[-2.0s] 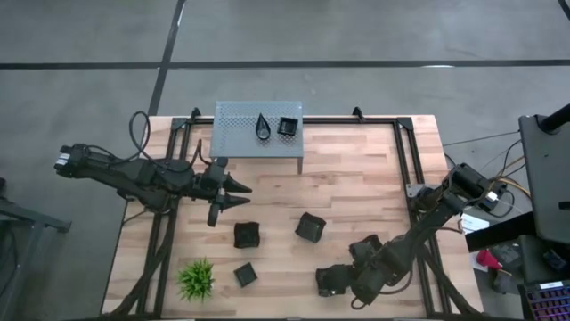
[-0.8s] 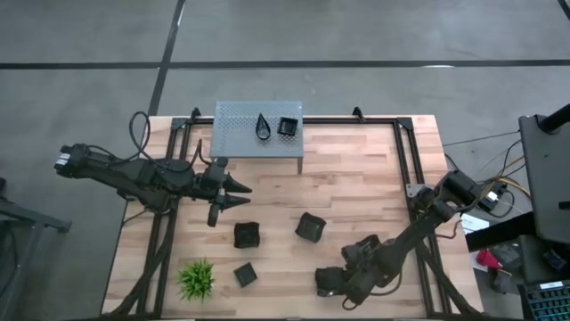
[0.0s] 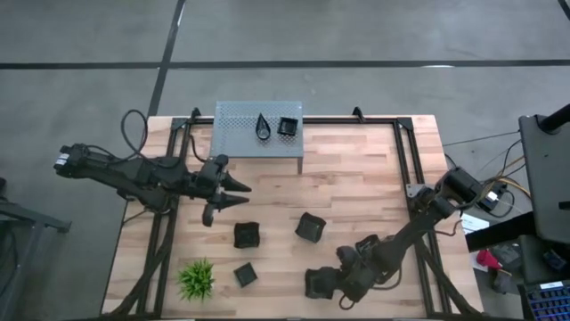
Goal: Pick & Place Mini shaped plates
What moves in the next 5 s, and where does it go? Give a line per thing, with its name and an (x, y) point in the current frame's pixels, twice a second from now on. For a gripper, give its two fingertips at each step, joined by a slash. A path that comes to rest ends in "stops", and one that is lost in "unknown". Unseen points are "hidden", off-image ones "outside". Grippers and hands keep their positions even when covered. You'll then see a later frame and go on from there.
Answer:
black wavy square plate: (320, 283) (297, 276) (296, 270) (295, 264) (294, 260) (293, 256) (293, 256) (293, 257) (291, 257) (283, 250) (270, 228)
robot's left gripper: (251, 191)/(249, 199) (257, 202)/(254, 212) (266, 236)/(259, 244) (273, 251)/(265, 259) (275, 256)/(267, 263) (274, 253)/(266, 260) (279, 249)/(272, 257) (275, 252)/(274, 254) (273, 255)/(273, 255) (268, 257)/(268, 257) (262, 240)/(262, 240)
robot's right gripper: (330, 285)/(330, 285) (308, 279)/(308, 279) (312, 282)/(312, 282) (307, 266)/(307, 266) (302, 254)/(302, 254) (303, 255)/(303, 255) (303, 255)/(303, 255) (303, 255)/(303, 256) (301, 254)/(301, 254) (285, 234)/(288, 237) (276, 207)/(278, 210)

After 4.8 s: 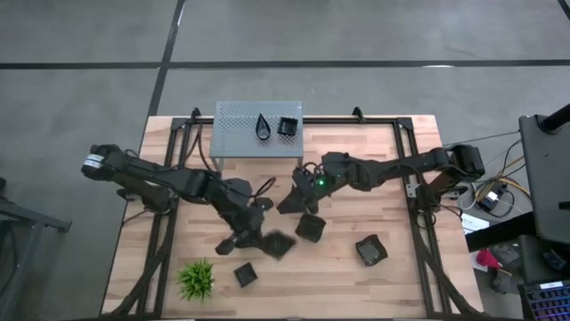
black wavy square plate: (277, 244) (259, 204) (239, 143) (236, 127) stops
robot's left gripper: (265, 250)/(265, 250) (253, 213)/(253, 213) (237, 153)/(237, 153) (235, 136)/(235, 136) (235, 137)/(235, 139) (227, 132)/(228, 138) (235, 147)/(236, 153) stops
robot's right gripper: (277, 210)/(279, 214) (274, 201)/(275, 203) (270, 189)/(270, 189) (269, 187)/(269, 186) (269, 186)/(269, 185) (270, 189)/(269, 190) (286, 227)/(290, 228) (306, 239)/(312, 240) (320, 234)/(326, 234) (323, 230)/(329, 232) (316, 230)/(322, 232)

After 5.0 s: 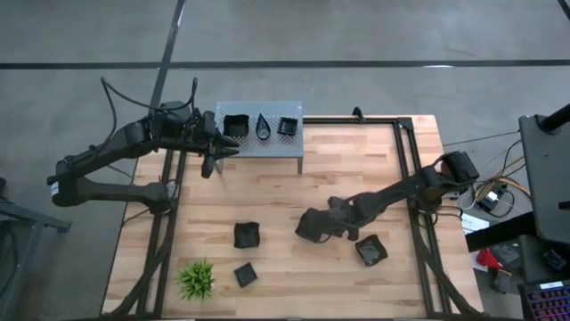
black wavy square plate: (311, 226) (309, 226) (301, 233) (293, 241) (286, 243) (286, 244) (287, 247) (287, 246) (287, 245) (287, 243) (288, 239)
robot's left gripper: (238, 146)/(238, 152) (238, 146)/(238, 152) (239, 149)/(239, 154) (243, 160)/(242, 166) (245, 181)/(242, 187) (243, 191)/(239, 196) (244, 193)/(241, 199) (254, 205)/(250, 210) (266, 224)/(261, 229) (268, 230)/(264, 236) (273, 237)/(269, 242)
robot's right gripper: (316, 230)/(322, 232) (318, 231)/(320, 232) (316, 234)/(316, 234) (303, 242)/(303, 242) (294, 239)/(294, 239) (295, 242)/(295, 242) (296, 243)/(296, 243) (297, 244)/(297, 244) (296, 241)/(296, 241) (297, 241)/(297, 241) (297, 236)/(297, 236)

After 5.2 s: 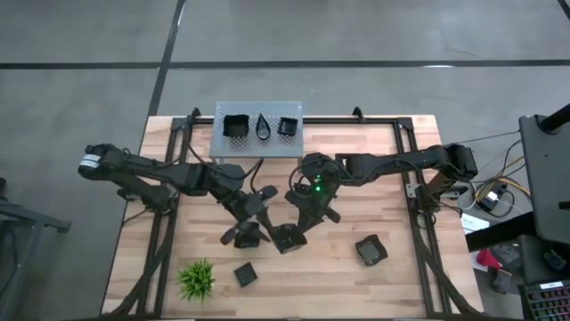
black wavy square plate: (289, 238) (289, 237) (282, 231) (259, 191) (247, 164) (242, 145) (237, 127) stops
robot's left gripper: (275, 237)/(270, 242) (276, 238)/(273, 242) (270, 238)/(270, 238) (254, 212)/(254, 212) (239, 157)/(239, 157) (235, 133)/(235, 133) (236, 133)/(236, 133) (234, 129)/(235, 134) (240, 139)/(242, 145) (249, 151)/(248, 157) (251, 162)/(248, 167)
robot's right gripper: (297, 235)/(297, 235) (296, 234)/(296, 234) (287, 220)/(289, 221) (272, 180)/(278, 182) (267, 171)/(269, 168) (266, 167)/(268, 163) (265, 168)/(268, 164) (265, 166)/(268, 163) (267, 173)/(270, 171) (311, 224)/(317, 220) (334, 236)/(342, 231)

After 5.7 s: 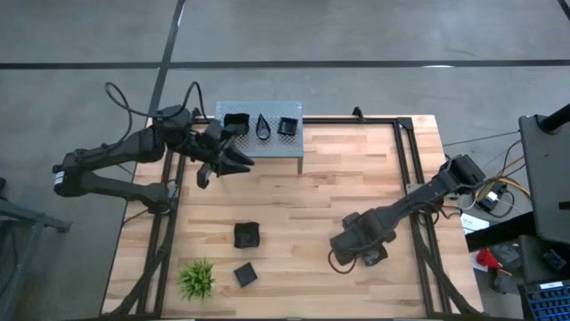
black wavy square plate: (370, 250) (370, 250) (371, 250) (372, 253) (349, 262) (290, 247) (269, 240) (262, 240) (267, 243) (268, 242) (265, 230)
robot's left gripper: (252, 164)/(250, 169) (254, 164)/(251, 169) (254, 163)/(252, 168) (255, 163)/(252, 168) (255, 164)/(253, 170) (251, 169)/(247, 174) (241, 185)/(235, 188) (252, 205)/(246, 205) (257, 217)/(252, 218) (261, 215)/(256, 216) (255, 223)/(249, 225)
robot's right gripper: (358, 253)/(365, 249) (356, 256)/(362, 254) (358, 257)/(363, 255) (361, 258)/(363, 257) (348, 268)/(348, 268) (291, 255)/(291, 255) (276, 237)/(276, 237) (271, 240)/(271, 240) (278, 245)/(278, 245) (278, 243)/(278, 243) (274, 232)/(274, 232)

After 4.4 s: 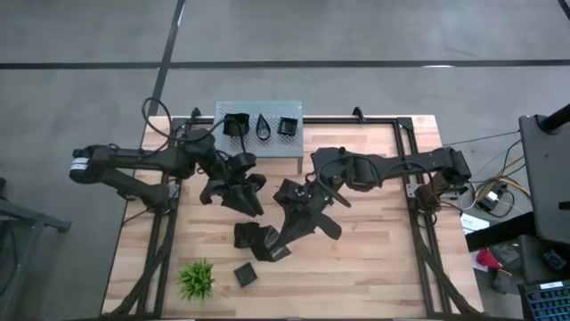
black wavy square plate: (269, 244) (265, 231) (264, 229) (265, 228) (250, 192) (233, 147) (233, 124) (235, 118) (234, 115) (236, 119) (236, 122)
robot's left gripper: (261, 214)/(256, 216) (255, 223)/(249, 225) (251, 225)/(251, 225) (253, 230)/(253, 230) (246, 210)/(246, 210) (232, 161)/(232, 161) (225, 135)/(225, 135) (235, 132)/(235, 132) (231, 126)/(231, 126) (233, 130)/(233, 130) (232, 129)/(232, 133)
robot's right gripper: (279, 245)/(279, 245) (274, 232)/(274, 232) (270, 227)/(270, 227) (258, 201)/(257, 198) (261, 188)/(257, 182) (260, 201)/(257, 193) (256, 199)/(255, 191) (254, 199)/(253, 191) stops

